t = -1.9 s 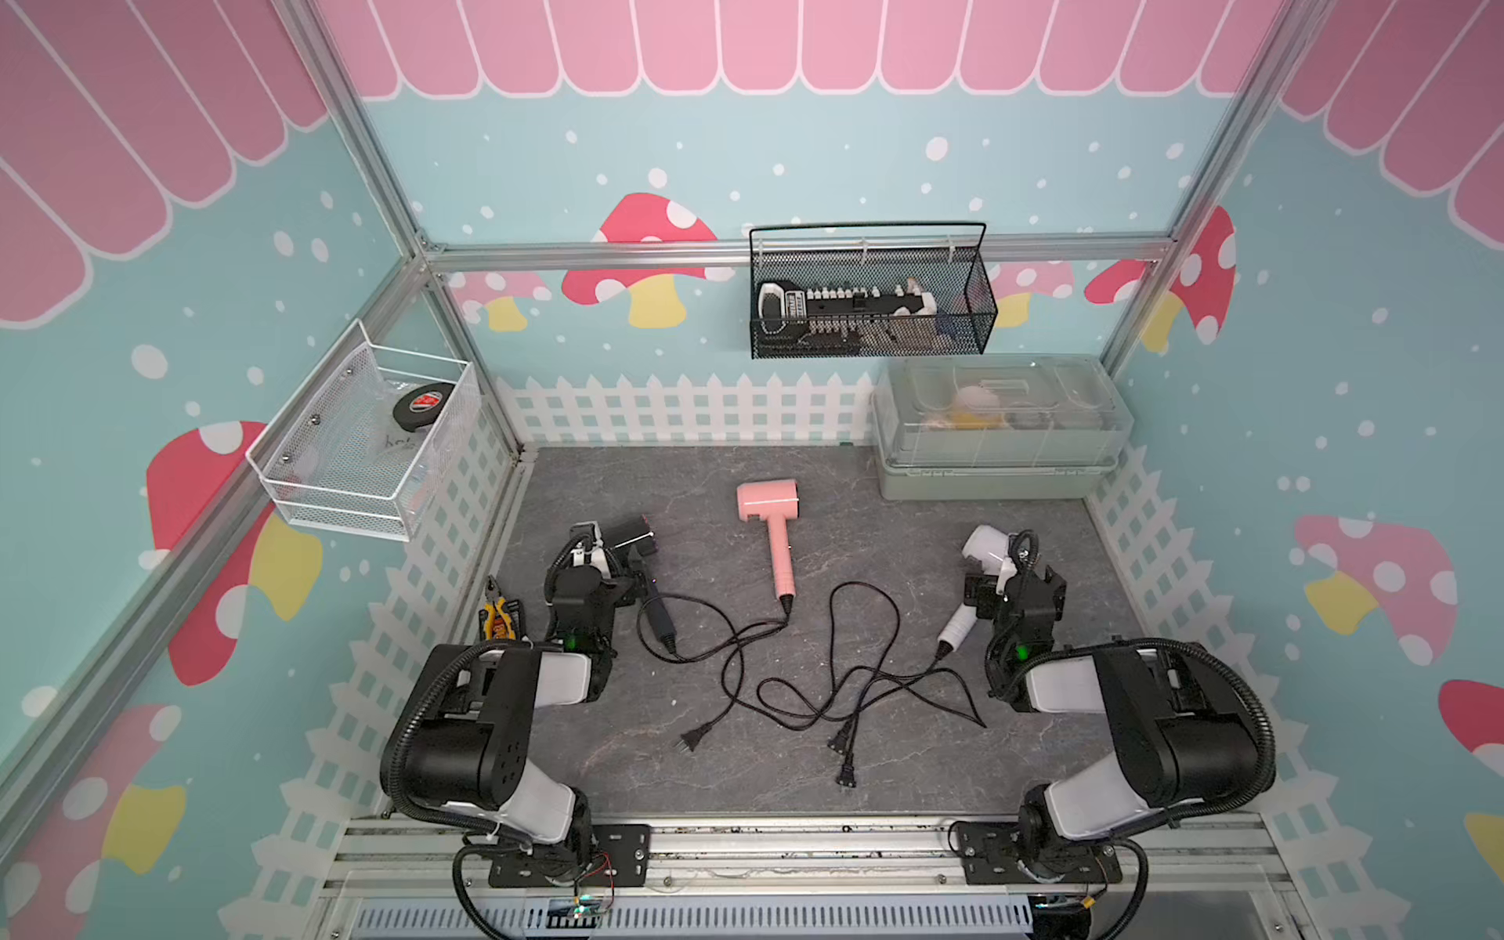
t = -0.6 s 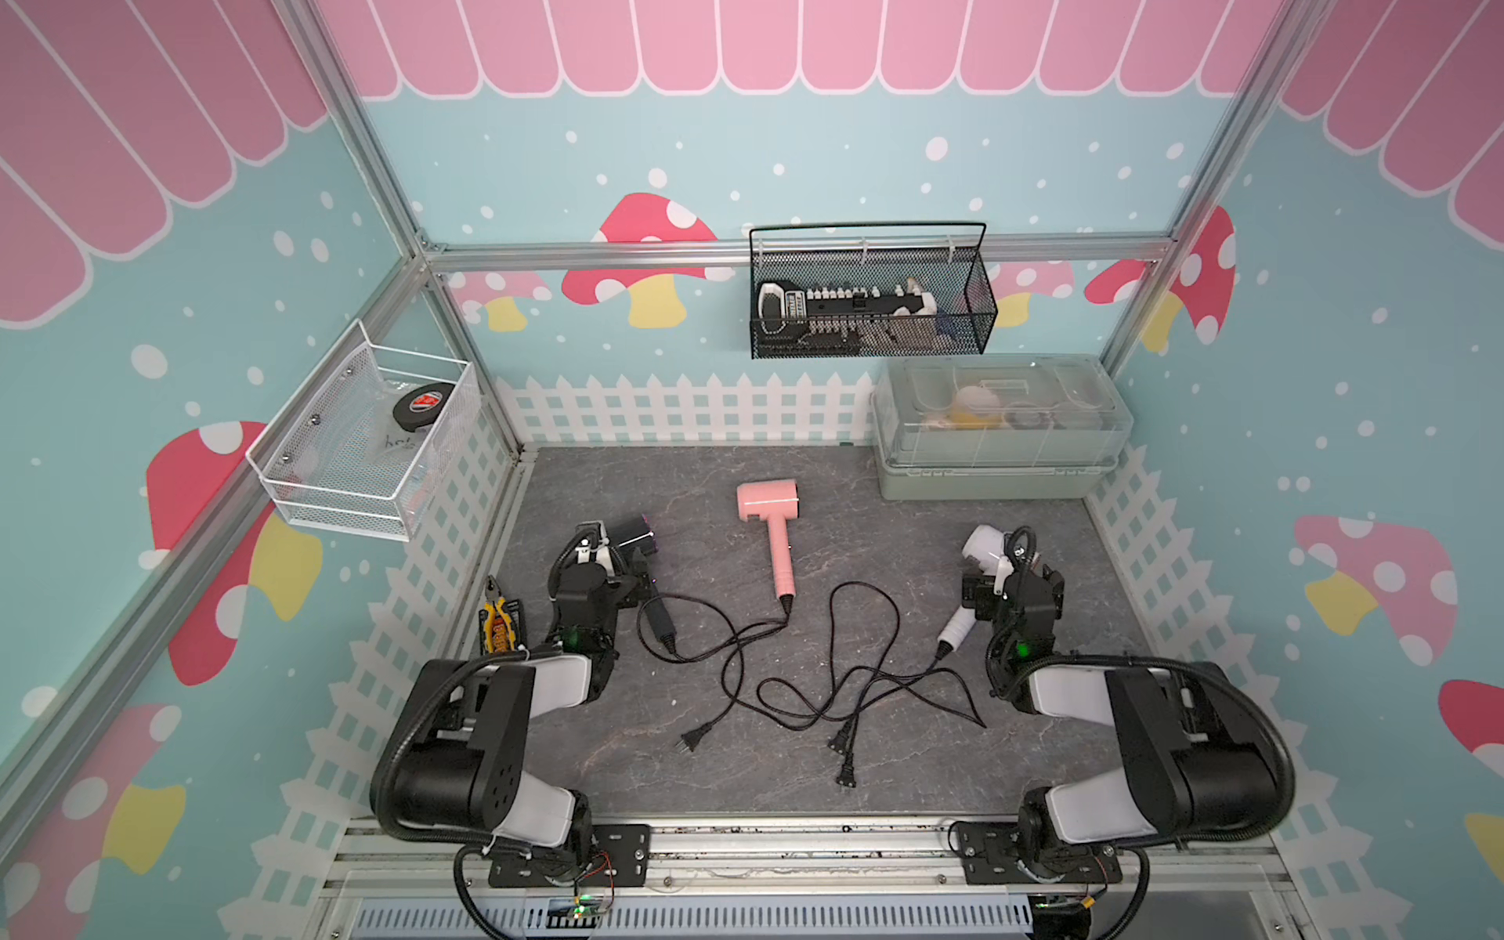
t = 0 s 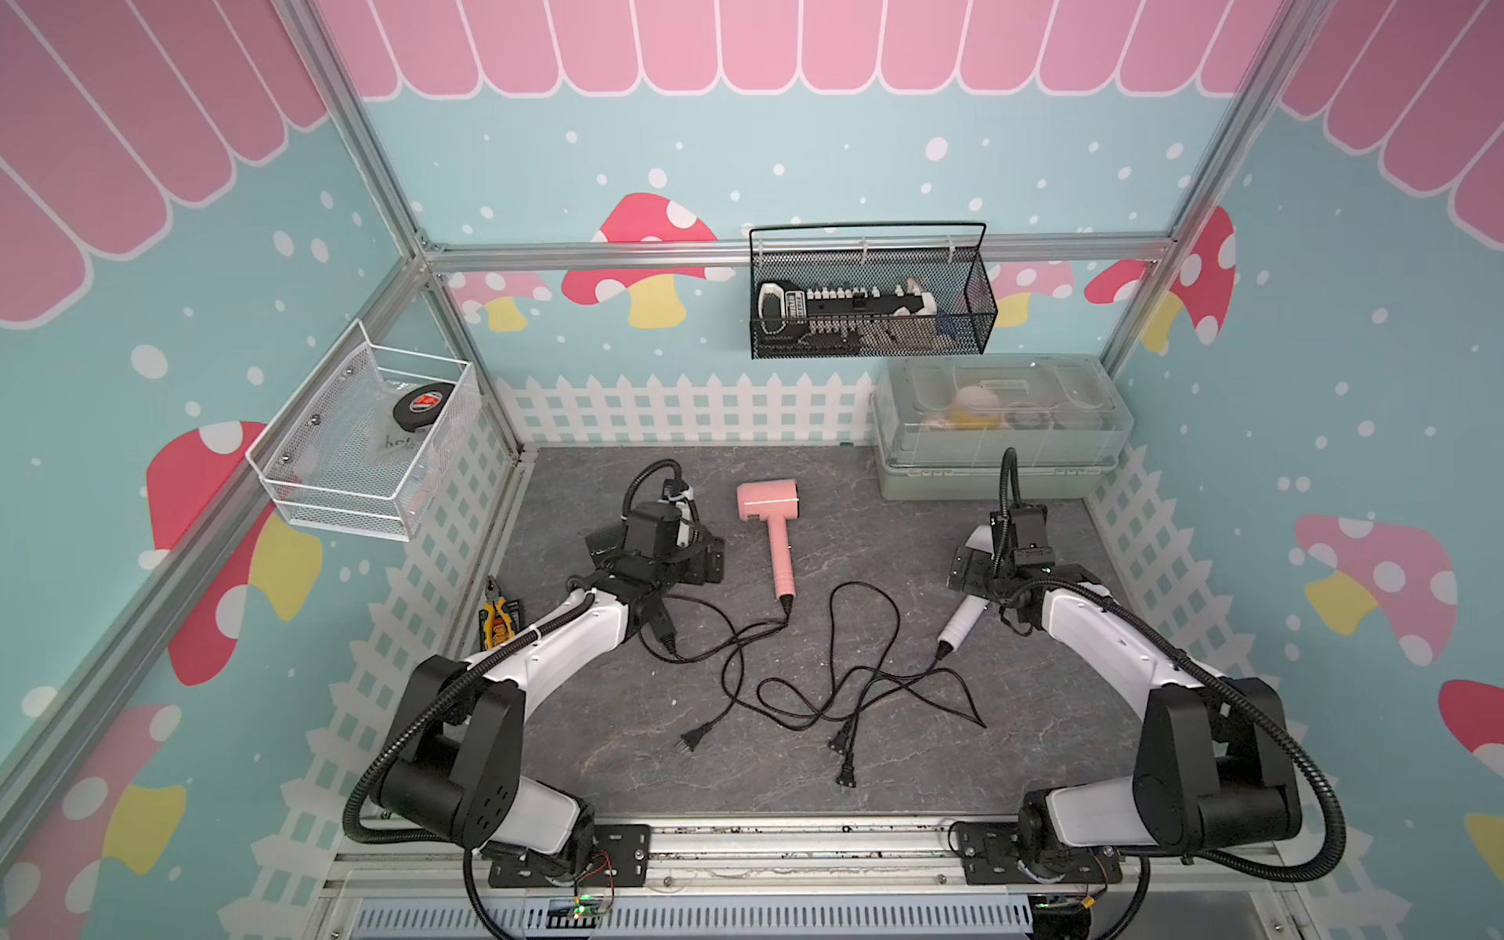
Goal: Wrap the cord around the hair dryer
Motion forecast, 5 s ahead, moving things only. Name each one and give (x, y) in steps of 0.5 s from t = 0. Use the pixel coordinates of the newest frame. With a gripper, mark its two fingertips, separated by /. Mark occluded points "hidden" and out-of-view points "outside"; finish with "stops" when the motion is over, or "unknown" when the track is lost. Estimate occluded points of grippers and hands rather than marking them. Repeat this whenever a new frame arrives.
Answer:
white hair dryer: (975, 580) (975, 580) (975, 580) (977, 584) (969, 582) (947, 575) (875, 558) (824, 554) (817, 561) (809, 543) (794, 491)
black cord of white hair dryer: (907, 689) (907, 689) (907, 689) (909, 692) (913, 697) (916, 698) (913, 685) (907, 672) (901, 666) (892, 646) (879, 604)
left gripper: (721, 543)/(721, 576) (739, 541)/(737, 574) (743, 540)/(740, 573) (743, 540)/(740, 573) (744, 539)/(740, 572) (749, 537)/(744, 570) (770, 533)/(764, 563) (798, 545)/(785, 573) (802, 559)/(786, 586) (793, 546)/(777, 573) (780, 502)/(763, 532)
right gripper: (952, 566)/(982, 573) (948, 578)/(986, 595) (956, 586)/(983, 599) (961, 595)/(984, 605) (956, 597)/(980, 603) (942, 595)/(965, 596) (895, 587)/(911, 577) (861, 591)/(871, 574) (856, 599)/(864, 581) (866, 595)/(873, 583) (891, 577)/(899, 584)

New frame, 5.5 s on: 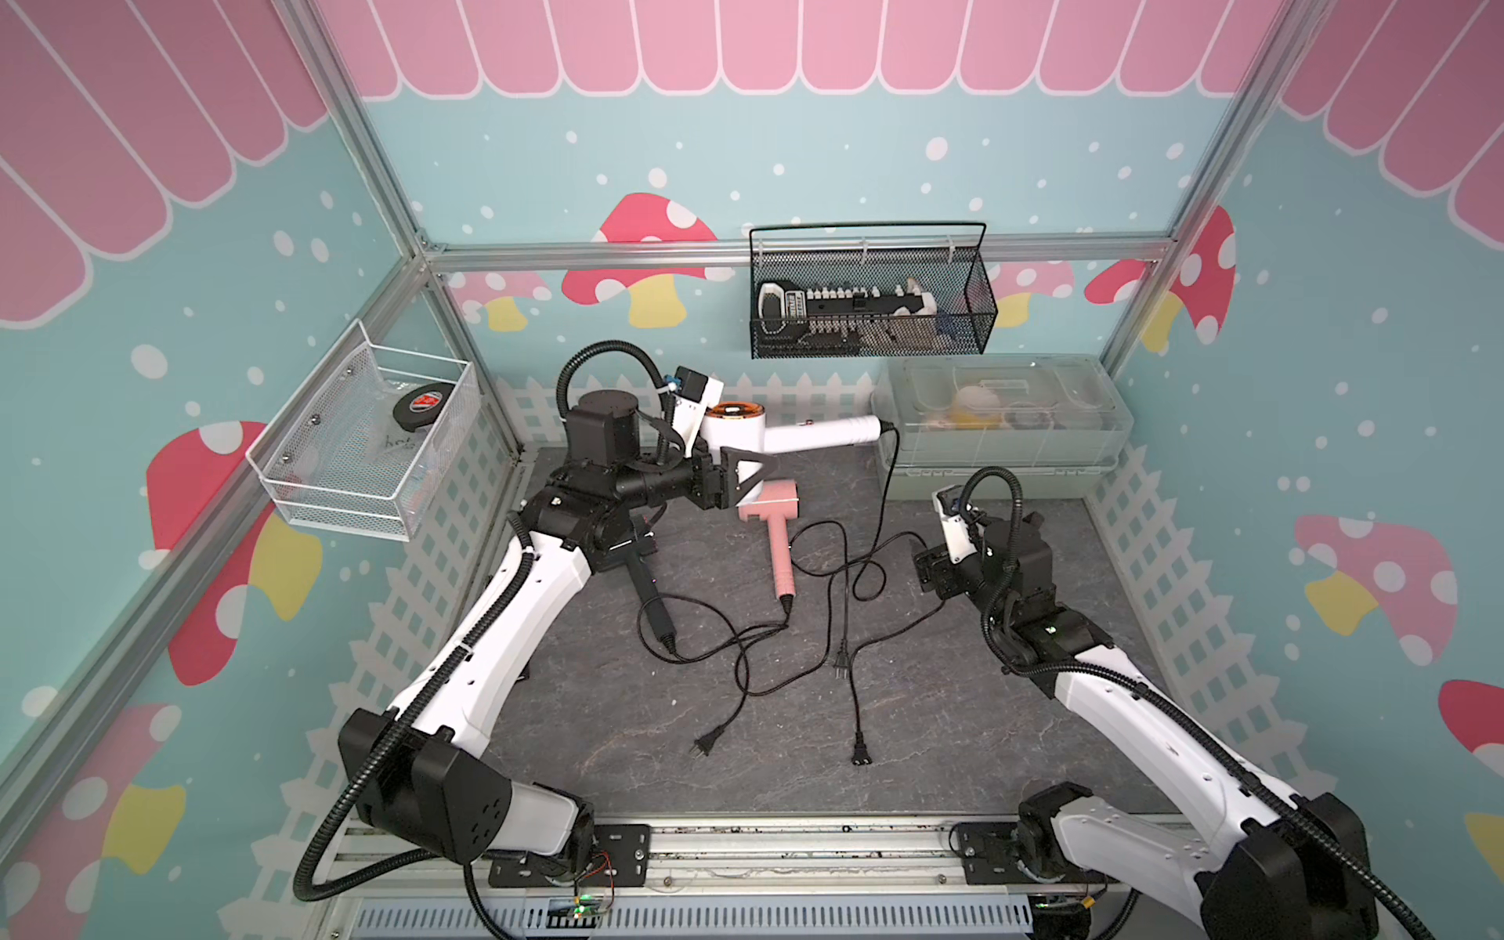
white hair dryer: (778, 439) (783, 391) (785, 383) (768, 389) (764, 386) (758, 397) (731, 393) (708, 392) (697, 401) (680, 415) (645, 440)
black cord of white hair dryer: (865, 562) (900, 550) (911, 552) (921, 541) (959, 512) (998, 483) (961, 503) (926, 521) (919, 519) (909, 521) (885, 541)
black cord of pink hair dryer: (820, 634) (822, 636) (823, 637) (830, 637) (871, 642) (887, 638) stops
left gripper: (766, 458)/(750, 491) (783, 413)/(754, 450) (785, 407)/(754, 444) (772, 412)/(745, 448) (768, 410)/(741, 447) (765, 420)/(738, 454) (742, 416)/(719, 452) (722, 415)/(702, 453) (713, 425)/(693, 462) (697, 441)/(680, 478) (664, 474)/(652, 507)
right gripper: (917, 559)/(926, 585) (920, 552)/(925, 580) (919, 550)/(924, 565) (943, 540)/(948, 550) (1010, 489)/(1012, 501) (1060, 430)/(1063, 442) (994, 485)/(998, 496) (932, 536)/(937, 545) (917, 536)/(923, 544) (902, 538)/(909, 545) (893, 546)/(900, 553)

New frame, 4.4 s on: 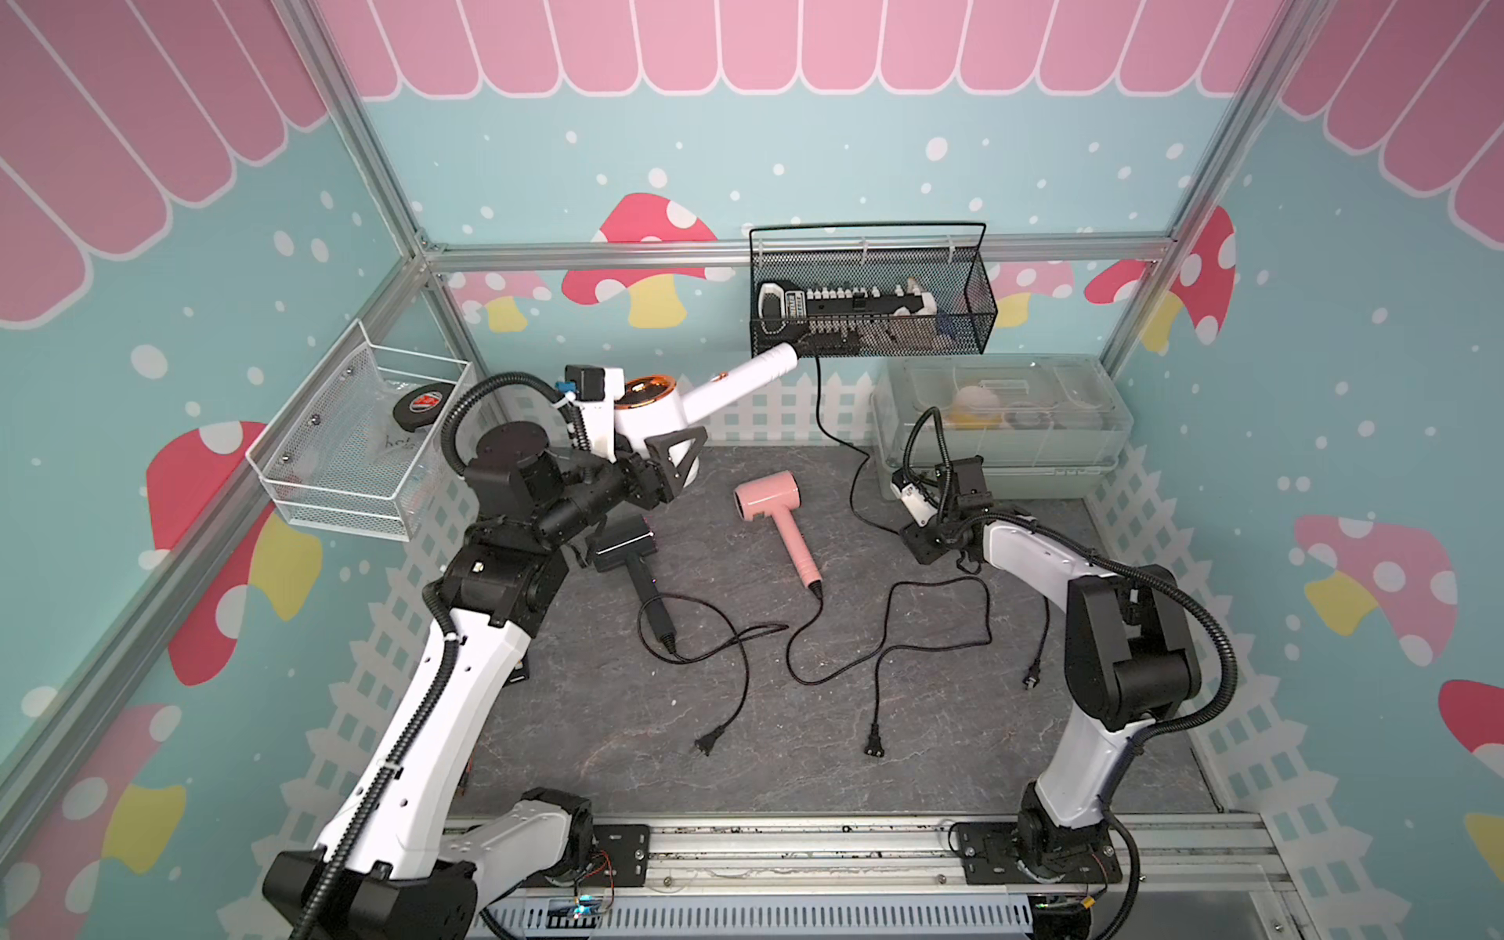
white hair dryer: (689, 409) (646, 442) (642, 434) (651, 425) (659, 419) (664, 413) (695, 407) (733, 433) (782, 473) (809, 515) (850, 558)
black cord of white hair dryer: (914, 517) (888, 538) (873, 552) (873, 555) (878, 551) (881, 535) (891, 535) (897, 540) (858, 480) (870, 468) (886, 505)
left gripper: (705, 432)/(686, 470) (665, 475)/(653, 508) (659, 469)/(647, 504) (665, 458)/(654, 493) (675, 450)/(659, 487) (684, 441)/(666, 479) (711, 432)/(690, 468) (728, 456)/(711, 488) (774, 487)/(752, 516) (799, 530)/(775, 555) (829, 570)/(802, 592)
right gripper: (905, 536)/(912, 543) (893, 545)/(900, 552) (895, 547)/(902, 554) (899, 551)/(906, 558) (900, 547)/(907, 554) (902, 543)/(909, 550) (899, 543)/(906, 550) (896, 532)/(903, 539) (907, 459)/(914, 466) (899, 415)/(906, 422) (898, 395)/(905, 402)

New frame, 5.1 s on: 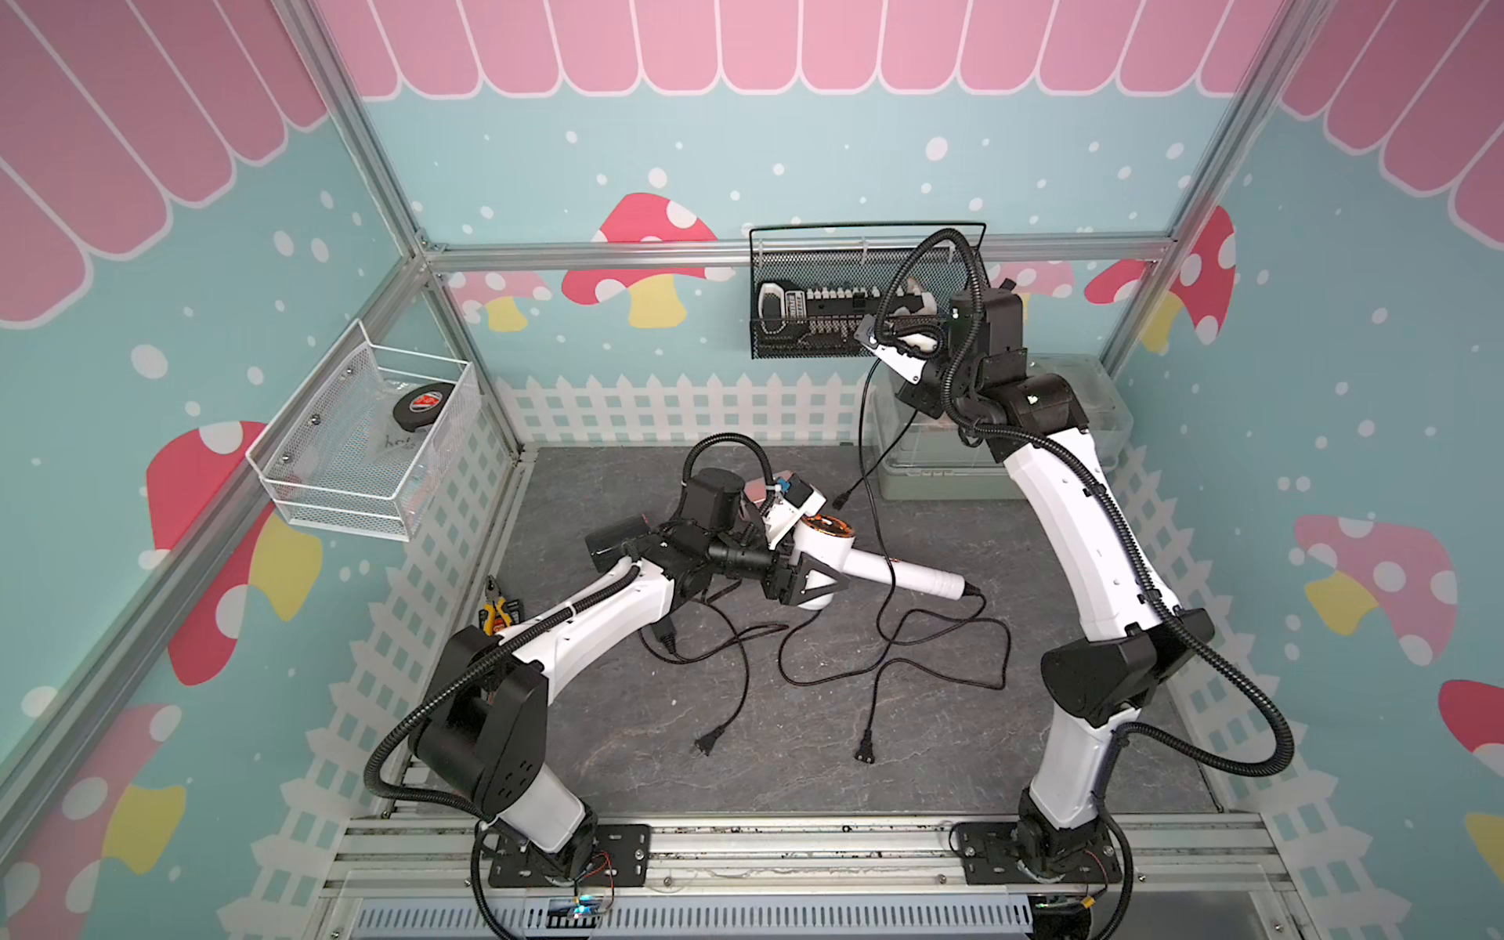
white hair dryer: (860, 566) (830, 492) (801, 449) (754, 402) (738, 392) (733, 387) (731, 390) (785, 470) (830, 550) (830, 538) (798, 486)
black cord of white hair dryer: (888, 517) (905, 509) (902, 492) (841, 455) (810, 445) (801, 448) (799, 454) (855, 498) (898, 536) (923, 519) (908, 501)
left gripper: (837, 578)/(808, 599) (811, 511)/(782, 539) (790, 465)/(757, 499) (752, 420)/(724, 455) (741, 409)/(715, 443) (739, 403)/(714, 436) (740, 404)/(714, 437) (785, 484)/(761, 510) (815, 564)/(792, 585) (814, 554)/(785, 577) (789, 503)/(756, 532)
right gripper: (900, 392)/(907, 399) (922, 444)/(929, 452) (911, 494)/(918, 501) (871, 558)/(879, 565) (845, 604)/(852, 611) (841, 633)/(848, 640) (841, 651)/(848, 658) (874, 580)/(881, 587) (912, 491)/(919, 498) (917, 479)/(924, 486) (917, 497)/(924, 504)

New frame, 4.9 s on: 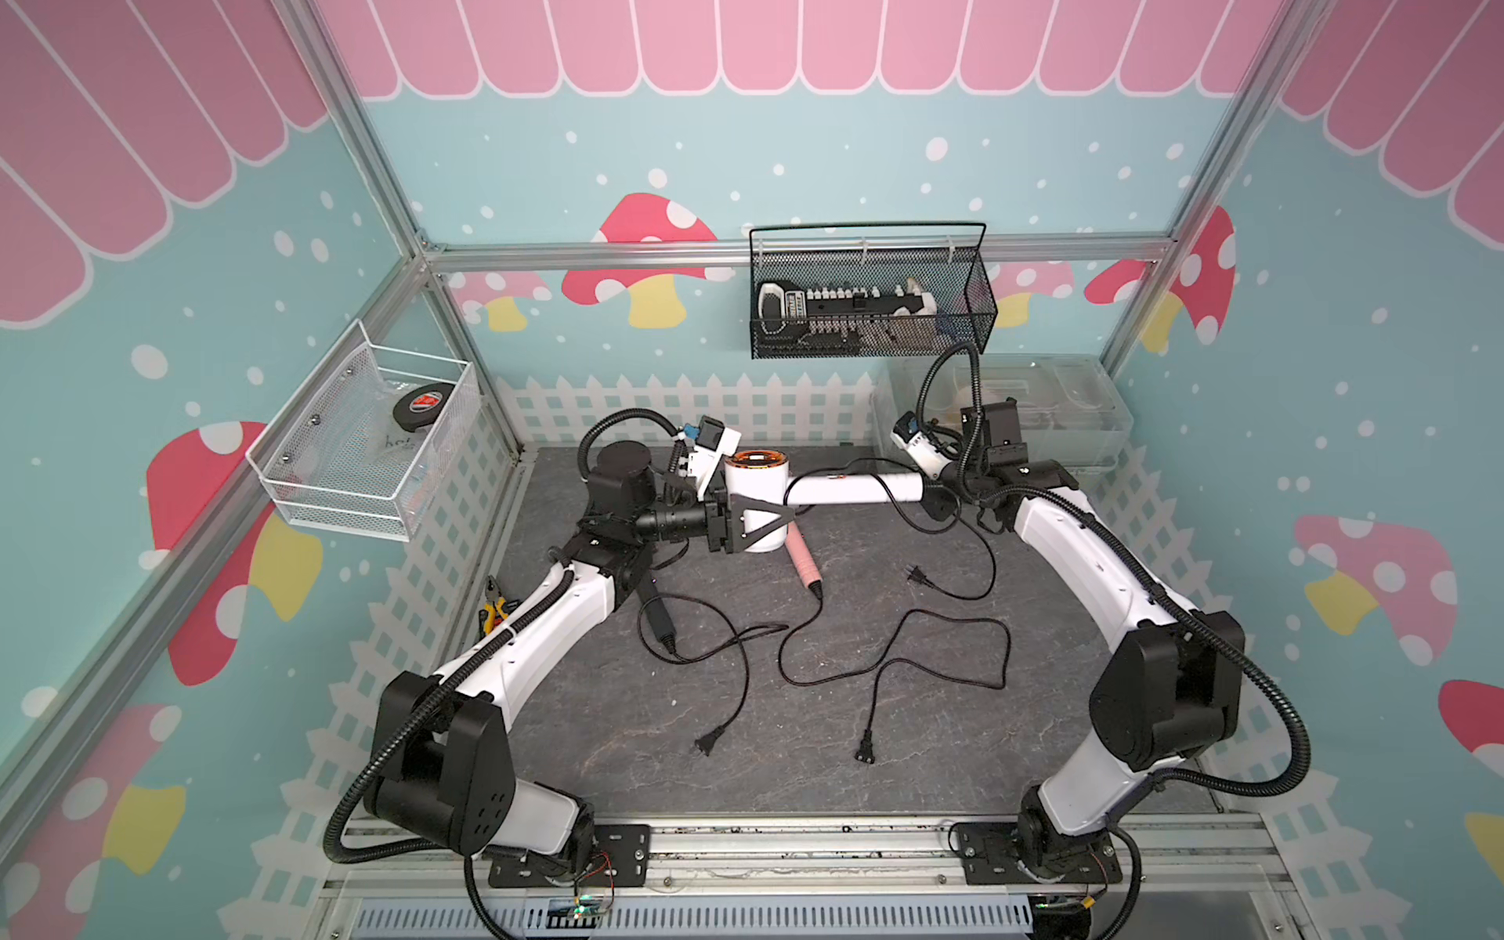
white hair dryer: (804, 496) (775, 449) (764, 419) (743, 406) (725, 397) (706, 387) (697, 384) (706, 395) (781, 468) (833, 560) (848, 553)
black cord of white hair dryer: (914, 505) (881, 482) (826, 464) (795, 466) (782, 481) (775, 484) (767, 481) (771, 479) (836, 495) (910, 536) (929, 534)
left gripper: (794, 512)/(761, 540) (768, 468)/(736, 498) (759, 440)/(728, 471) (745, 425)/(717, 458) (726, 415)/(701, 448) (708, 406)/(685, 441) (699, 401)/(677, 437) (707, 410)/(686, 446) (774, 486)/(752, 512) (814, 570)/(789, 594) (826, 566)/(797, 590)
right gripper: (921, 493)/(928, 501) (900, 512)/(907, 519) (859, 585)/(866, 592) (841, 612)/(848, 619) (835, 631)/(842, 638) (829, 642)/(836, 649) (832, 646)/(839, 653) (846, 638)/(853, 645) (898, 570)/(905, 577) (922, 488)/(929, 495) (929, 474)/(936, 481)

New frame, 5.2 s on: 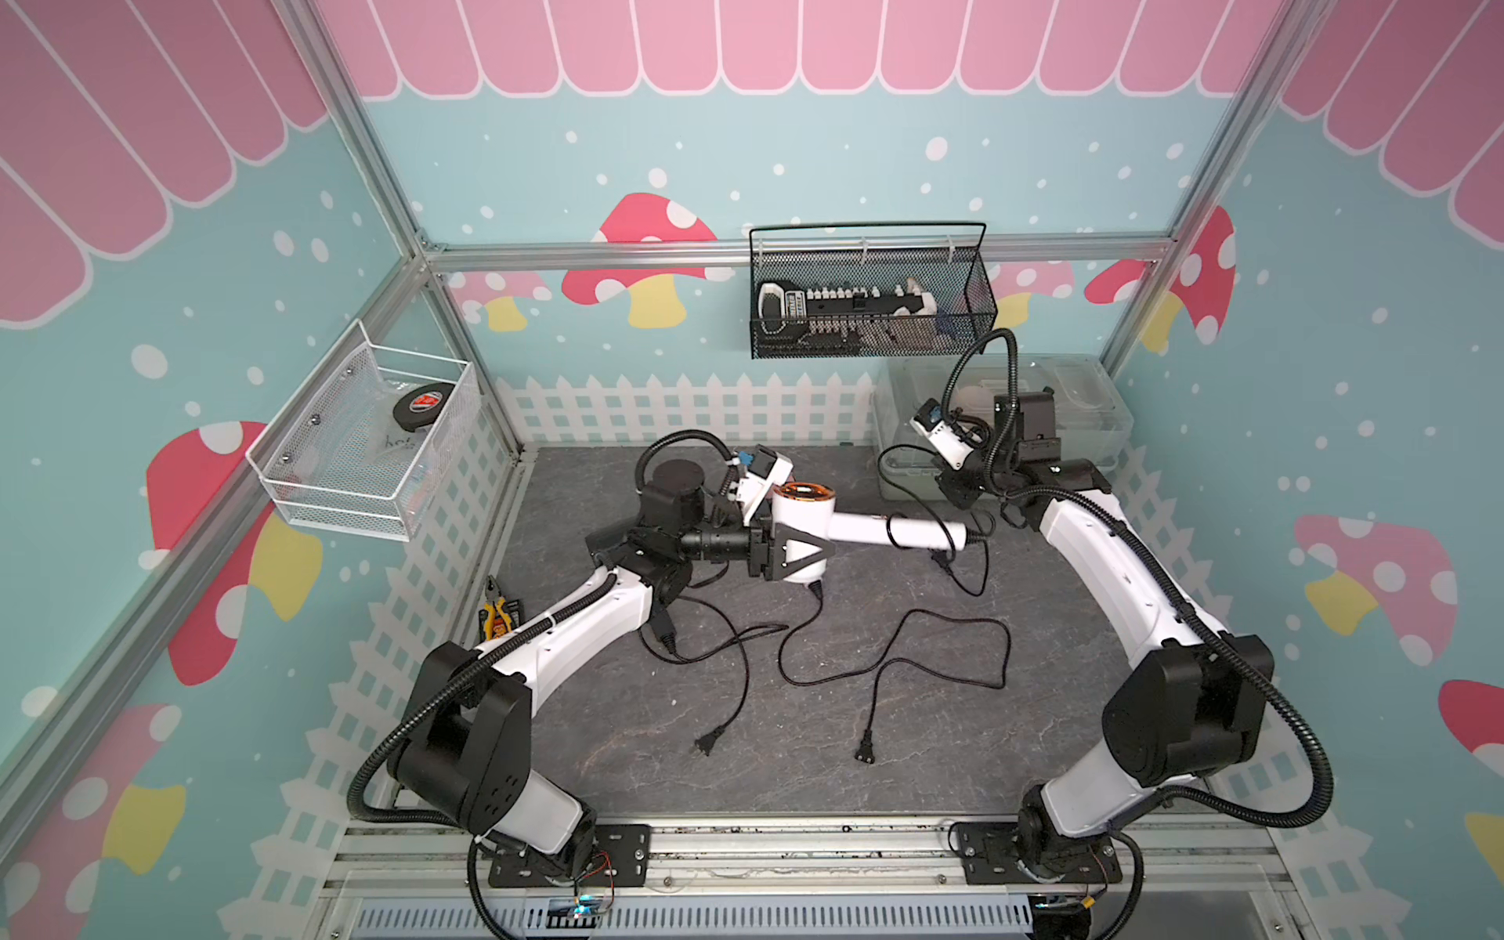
white hair dryer: (846, 531) (828, 503) (809, 474) (801, 469) (828, 536) (832, 522) (828, 494) (814, 443) (795, 403) (774, 392) (759, 391)
black cord of white hair dryer: (933, 522) (899, 506) (864, 490) (847, 485) (892, 517) (909, 519) (912, 503) (895, 460) (876, 429) (853, 424) (830, 426)
left gripper: (825, 548)/(794, 571) (812, 518)/(784, 543) (800, 489)/(774, 516) (794, 483)/(770, 510) (811, 552)/(787, 576) (812, 539)/(784, 564) (809, 512)/(778, 540) (799, 464)/(765, 496) (785, 426)/(751, 461) (769, 412)/(737, 447) (760, 409)/(730, 444)
right gripper: (935, 479)/(942, 486) (908, 522)/(916, 529) (882, 565)/(889, 572) (870, 583)/(877, 590) (906, 512)/(913, 519) (889, 489)/(896, 496) (876, 487)/(882, 495) (868, 519)/(872, 528) (862, 544)/(864, 553) (856, 557)/(859, 566) (845, 575)/(851, 582)

